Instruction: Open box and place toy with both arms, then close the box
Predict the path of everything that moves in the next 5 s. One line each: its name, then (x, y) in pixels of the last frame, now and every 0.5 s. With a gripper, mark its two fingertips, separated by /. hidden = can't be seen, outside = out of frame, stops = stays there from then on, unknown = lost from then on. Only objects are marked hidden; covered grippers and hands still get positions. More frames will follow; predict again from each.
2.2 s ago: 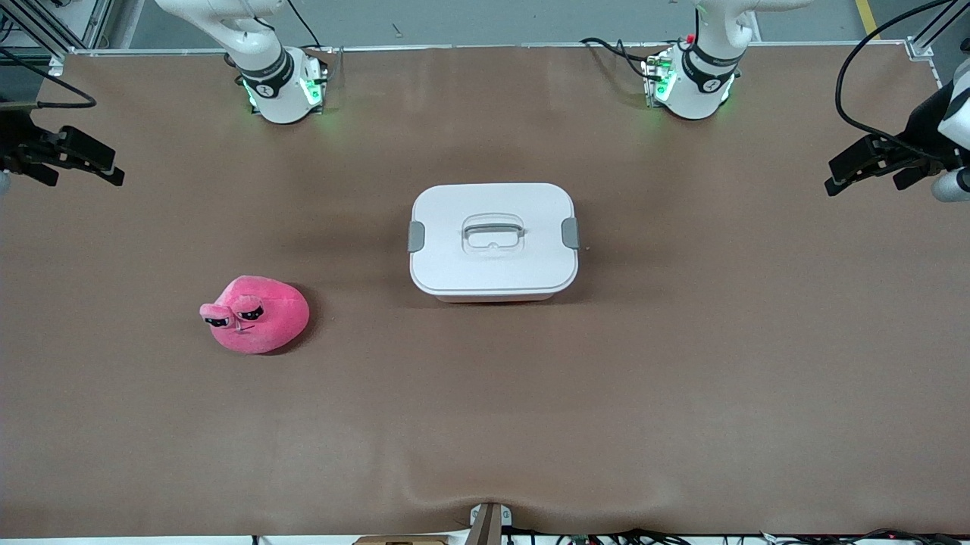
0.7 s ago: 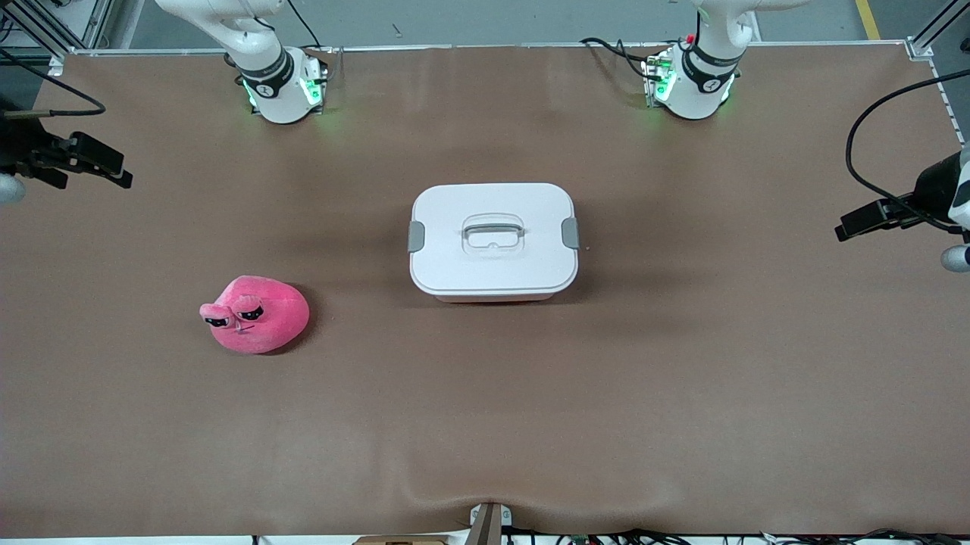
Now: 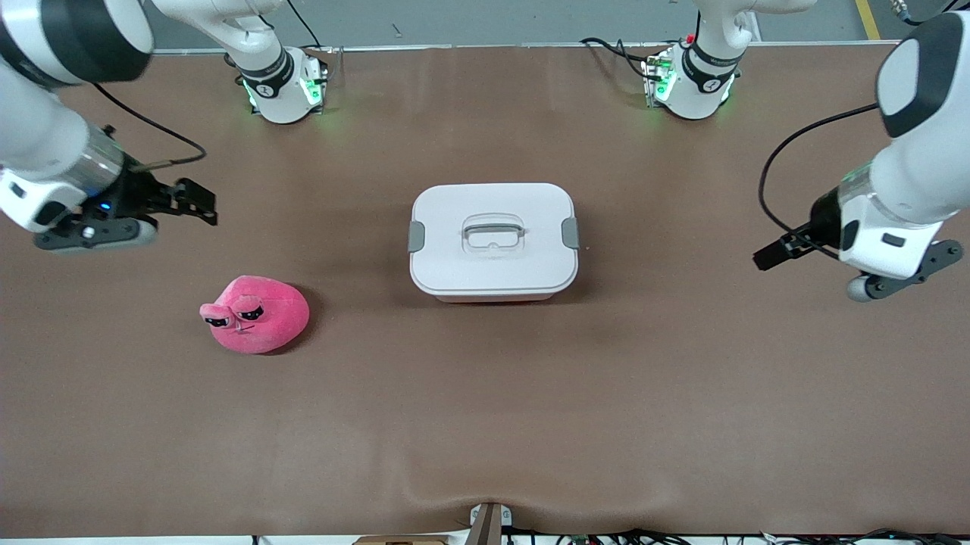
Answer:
robot's left gripper: (761, 264)/(810, 239) (711, 269)/(750, 232) (678, 268)/(707, 224) (626, 272)/(644, 224) (592, 278)/(598, 229) (582, 281)/(584, 232) (544, 268)/(543, 221) (524, 268)/(522, 223) (508, 258)/(504, 216) (497, 254)/(495, 216) (498, 250)/(496, 224)
robot's right gripper: (157, 227)/(213, 220) (212, 278)/(264, 267) (239, 299)/(288, 284) (218, 304)/(266, 288) (233, 308)/(279, 292) (235, 309)/(280, 293) (231, 311)/(274, 296) (245, 309)/(262, 303) (249, 308)/(257, 305) (242, 309)/(248, 306) (241, 309)/(247, 307)

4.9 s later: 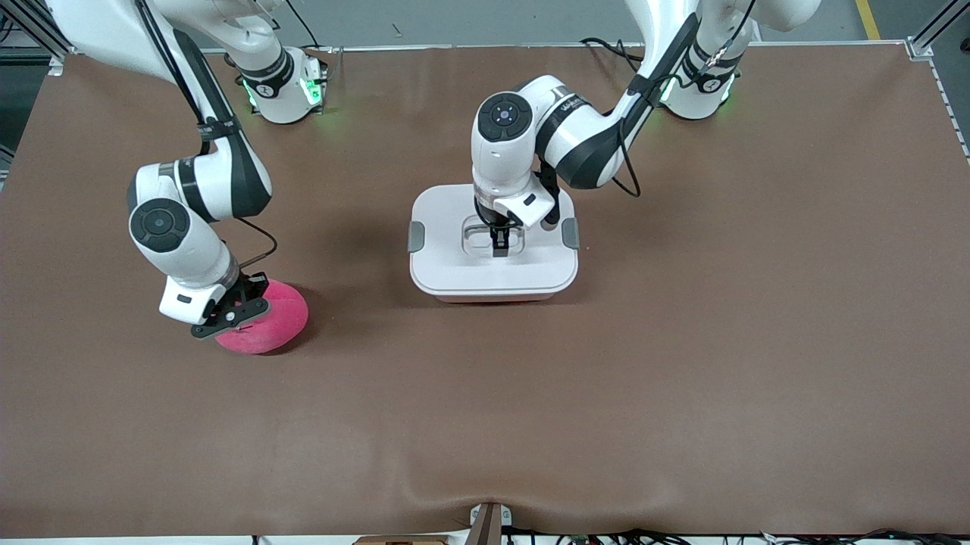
pink plush toy: (256, 315) (256, 316) (254, 319) (243, 321) (227, 317) (248, 303) (319, 279) (358, 244) (390, 232) (402, 225) (407, 223)
white box lid with handle: (493, 239) (493, 239) (493, 238) (501, 238) (526, 244) (573, 253) (624, 263) (668, 269) (703, 268) (724, 270) (729, 271)
robot's left gripper: (498, 252)/(497, 221) (492, 237)/(492, 229) (492, 234)/(491, 231) (494, 223)/(494, 220) (519, 233)/(518, 230) (586, 247)/(585, 243) (624, 255)/(623, 252) (667, 262)/(666, 258) (707, 260)/(706, 257) (731, 265)/(730, 261) (734, 265)/(734, 262)
robot's right gripper: (241, 309)/(247, 307) (241, 309)/(247, 307) (239, 310)/(245, 307) (226, 314)/(232, 311) (200, 302)/(205, 296) (216, 297)/(219, 290) (302, 260)/(303, 253) (352, 222)/(350, 216) (390, 205)/(387, 199) (407, 199)/(405, 193) (415, 200)/(413, 194)

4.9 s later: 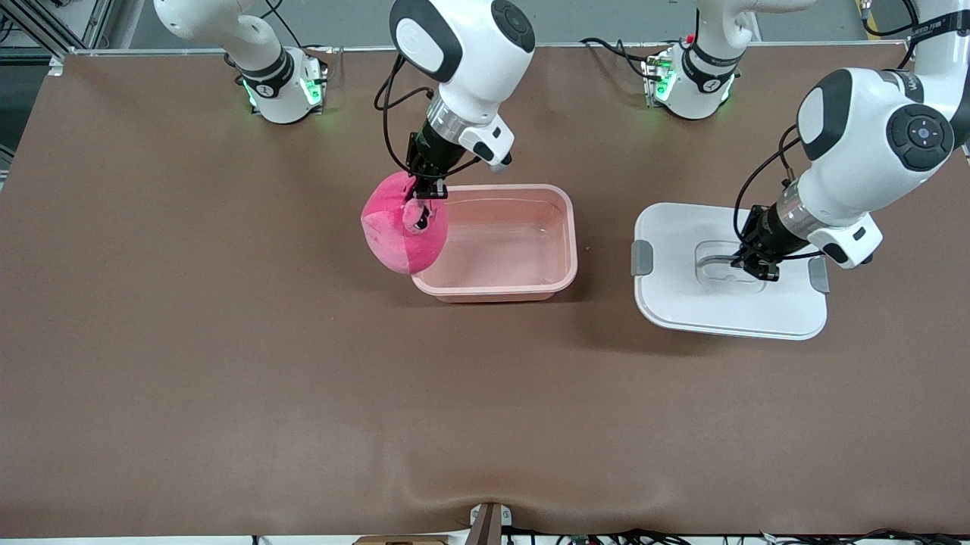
pink plush toy: (405, 223) (412, 223) (435, 231) (459, 240) (482, 248) (482, 248) (482, 248) (482, 248) hidden hidden hidden
white box lid with handle: (731, 271) (725, 271) (712, 269) (698, 267) (684, 265) (641, 260) (598, 256) (556, 254) (528, 254) (510, 251) (502, 249)
robot's left gripper: (737, 265)/(736, 262) (732, 265)/(732, 261) (728, 264)/(727, 261) (725, 264)/(724, 261) (691, 259)/(691, 255) (655, 251)/(655, 248) (604, 251)/(604, 247) (559, 249)/(559, 245) (529, 250)/(529, 246) (511, 246)/(511, 243) (499, 243)/(499, 240)
robot's right gripper: (411, 198)/(409, 192) (426, 206)/(420, 186) (433, 192)/(422, 148) (365, 235)/(363, 185) (245, 254)/(277, 205) (127, 260)/(179, 219) (75, 240)/(137, 214) (70, 201)/(133, 190) (63, 192)/(127, 190) stops

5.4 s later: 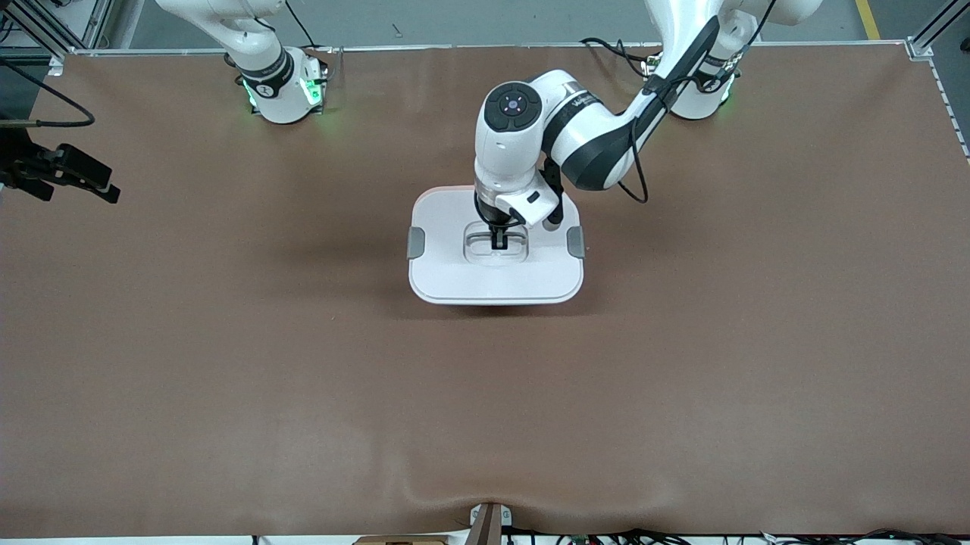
robot's left gripper: (495, 240)/(495, 237) (496, 242)/(496, 239) (492, 237)/(492, 234) (493, 237)/(493, 234) (492, 233)/(492, 230) (492, 232)/(492, 229) (492, 231)/(492, 228) (492, 238)/(492, 221) (522, 248)/(520, 205) (578, 281)/(582, 235) (638, 302)/(654, 256)

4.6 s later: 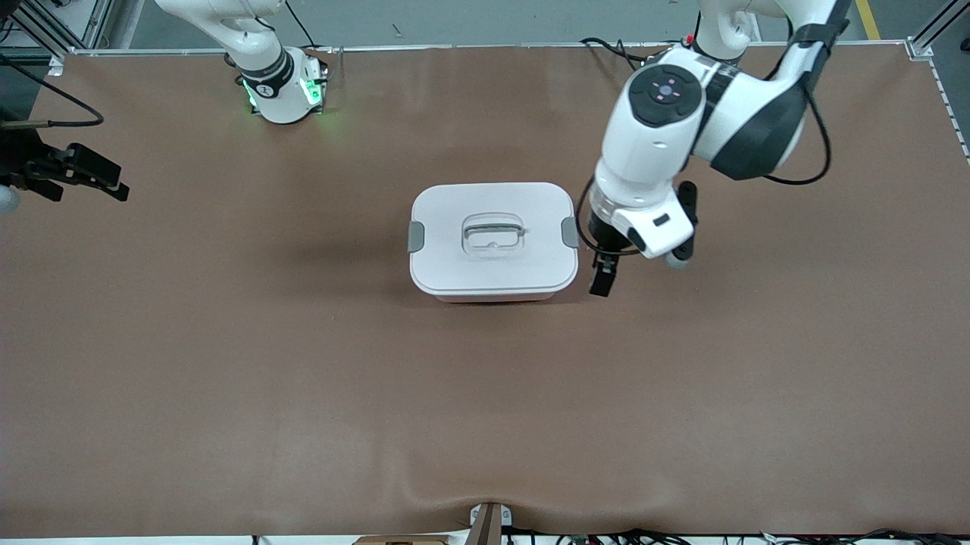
robot's left gripper: (596, 292)/(604, 245) (656, 304)/(676, 259) (718, 305)/(747, 265) (774, 273)/(814, 240) (817, 235)/(866, 215) (804, 194)/(860, 178) (806, 183)/(870, 171) (813, 184)/(877, 172) (812, 182)/(878, 176) stops

